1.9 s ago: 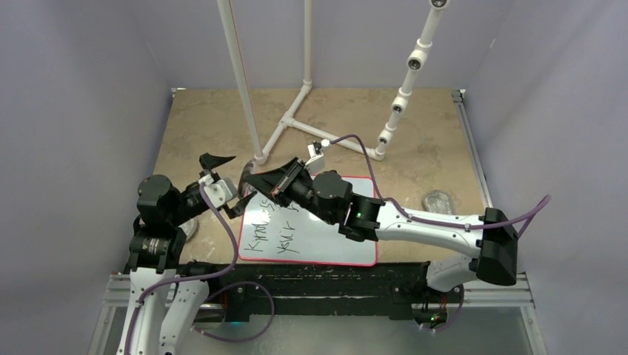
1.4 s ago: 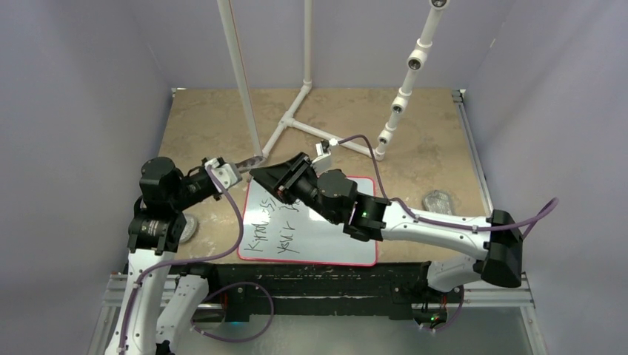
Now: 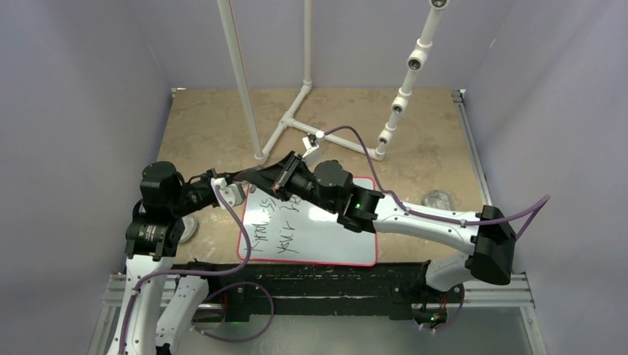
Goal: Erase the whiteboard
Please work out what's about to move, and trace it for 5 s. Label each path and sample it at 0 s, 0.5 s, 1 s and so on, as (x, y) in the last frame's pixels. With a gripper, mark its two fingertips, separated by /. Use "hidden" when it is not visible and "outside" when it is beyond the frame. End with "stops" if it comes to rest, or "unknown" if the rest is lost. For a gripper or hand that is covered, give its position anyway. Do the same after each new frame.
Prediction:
grey eraser sponge: (248, 179) (325, 192) (341, 211) (335, 210) (324, 203) (320, 201) (320, 201) (318, 201) (314, 201) (296, 197) (303, 197)
robot's left gripper: (245, 172)/(246, 173) (235, 165)/(248, 182) (217, 170)/(240, 188) (229, 191)/(239, 199) (234, 197)/(241, 205) (240, 199)/(244, 205) (245, 198)/(250, 205) (246, 196)/(249, 201) (248, 196)/(249, 198) (249, 193)/(250, 195) (250, 188)/(251, 189)
robot's right gripper: (246, 175)/(247, 175) (314, 182)/(314, 182) (329, 219)/(329, 219) (316, 210)/(316, 210) (303, 196)/(303, 196) (302, 198)/(302, 198) (302, 199)/(302, 199) (302, 199)/(302, 199) (295, 198)/(295, 198) (261, 192)/(261, 192) (288, 194)/(288, 194)

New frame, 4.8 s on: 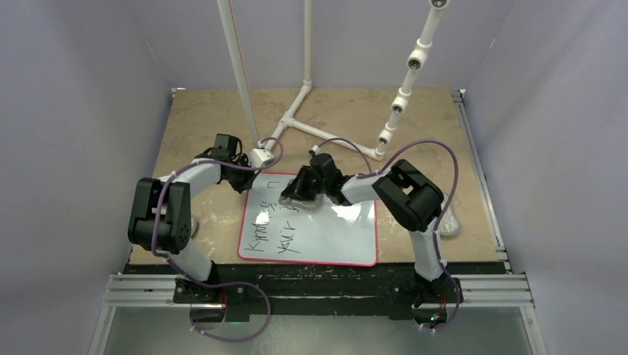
grey eraser sponge: (301, 198) (306, 196) (307, 194) (298, 193) (302, 192) (314, 206) (314, 212) (310, 214) (296, 217) (295, 221) (303, 223)
robot's left gripper: (250, 189)/(250, 190) (250, 188)/(250, 189) (250, 188)/(250, 189) (249, 188)/(250, 189) (249, 188)/(250, 189) (248, 188)/(249, 189) (248, 188)/(249, 189) (248, 189)/(248, 189) (247, 189)/(248, 190) (247, 188)/(248, 189) (232, 211)/(236, 215)
robot's right gripper: (285, 194)/(285, 194) (262, 185)/(262, 185) (298, 183)/(298, 183) (264, 182)/(264, 182) (299, 187)/(299, 187) (287, 203)/(287, 203) (287, 195)/(287, 195) (297, 210)/(297, 210) (254, 214)/(254, 214) (289, 220)/(289, 220) (288, 219)/(288, 219)

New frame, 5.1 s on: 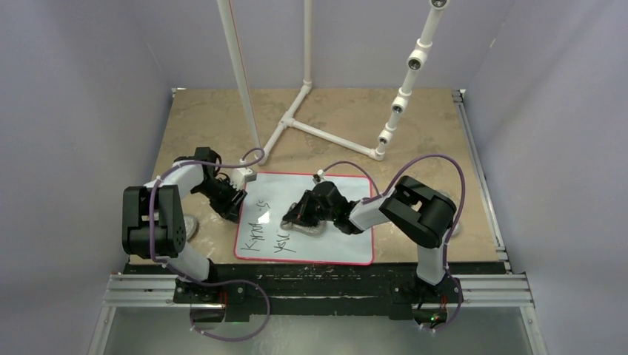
grey eraser sponge: (303, 224) (311, 223) (311, 223) (291, 218) (290, 205) (308, 212) (286, 226) (299, 229) (307, 242) (302, 242) (282, 233)
robot's left gripper: (233, 214)/(239, 220) (245, 218)/(250, 223) stops
robot's right gripper: (288, 219)/(288, 219) (296, 218)/(296, 218) (295, 216)/(295, 216) (276, 216)/(276, 216) (274, 202)/(274, 202) (292, 207)/(292, 207) (269, 225)/(269, 225) (287, 231)/(287, 231) (292, 251)/(292, 251) (259, 238)/(259, 238) (299, 229)/(299, 229)

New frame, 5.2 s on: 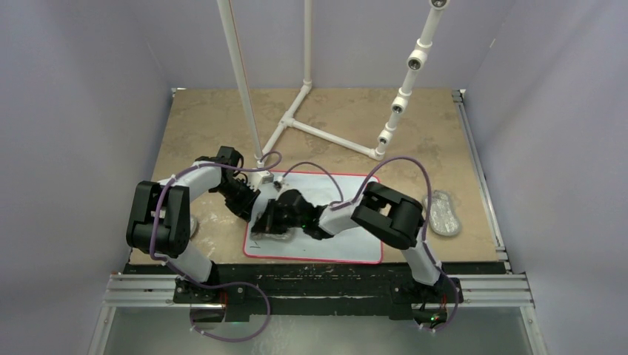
grey eraser sponge: (273, 229) (275, 232) (293, 239) (324, 238) (364, 224) (405, 224) (413, 224) stops
robot's left gripper: (248, 218)/(250, 219) (248, 218)/(250, 219) (248, 218)/(250, 219) (248, 218)/(249, 219) (248, 217)/(249, 218) (246, 214)/(247, 215) (250, 217)/(251, 219) (242, 228)/(243, 231) (245, 237)/(246, 244) (249, 239)/(248, 247) (254, 245)/(252, 255)
robot's right gripper: (255, 232)/(255, 232) (295, 237)/(295, 237) (279, 244)/(279, 244) (288, 241)/(288, 241) (345, 205)/(345, 205) (395, 208)/(395, 208) (387, 177)/(405, 198) (327, 182)/(354, 184) (304, 170)/(329, 165) (307, 173)/(332, 169) (311, 171)/(335, 168)

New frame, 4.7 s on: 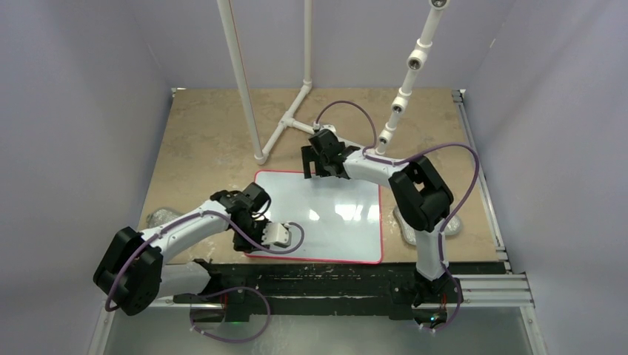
red-framed whiteboard: (313, 217) (313, 217) (313, 217) (313, 216) (315, 213) (318, 211) (320, 205) (324, 202) (326, 201) (325, 201) (321, 203)
robot's left gripper: (252, 243)/(250, 252) (254, 241)/(252, 252) (263, 240)/(261, 252) (261, 246)/(259, 257) (259, 238)/(256, 248) (253, 218)/(251, 227) (257, 201)/(255, 209) (264, 195)/(263, 203) (267, 199)/(267, 208) (266, 200)/(266, 208) (262, 193)/(263, 200)
robot's right gripper: (309, 172)/(334, 168) (313, 170)/(338, 167) (315, 171)/(340, 169) (315, 170)/(340, 169) (319, 172)/(343, 171) (329, 176)/(353, 177) (333, 189)/(358, 191) (340, 193)/(365, 198) (357, 184)/(383, 188) (357, 178)/(382, 183) (342, 186)/(367, 190)

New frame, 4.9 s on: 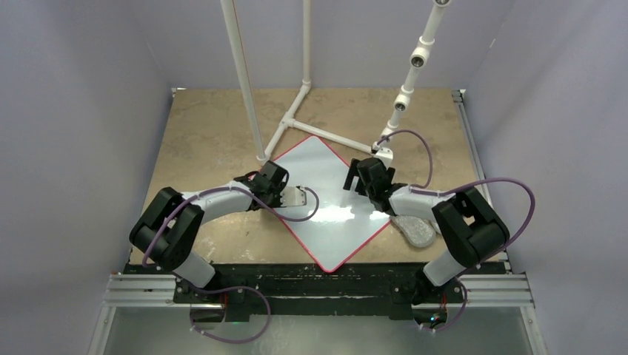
red-framed whiteboard: (323, 202) (310, 212) (304, 221) (307, 225) stops
grey eraser sponge: (413, 227) (411, 227) (409, 228) (409, 228) (410, 228) (411, 228) (380, 215) (323, 191) (285, 182) (279, 193) (274, 192)
robot's left gripper: (264, 193)/(264, 200) (257, 193)/(257, 200) (247, 192)/(247, 199) (266, 184)/(267, 191) (267, 183)/(270, 190) (261, 175)/(266, 185) (257, 172)/(263, 181) (264, 150)/(280, 174) (269, 173)/(283, 204) (273, 172)/(284, 194) (281, 182)/(282, 183)
robot's right gripper: (346, 182)/(370, 187) (337, 202)/(361, 207) (322, 228)/(346, 232) (330, 240)/(356, 247) (342, 231)/(369, 239) (377, 210)/(400, 224) (387, 209)/(389, 210) (334, 187)/(334, 187) (284, 163)/(284, 163) (275, 171)/(275, 171) (278, 172)/(279, 173)

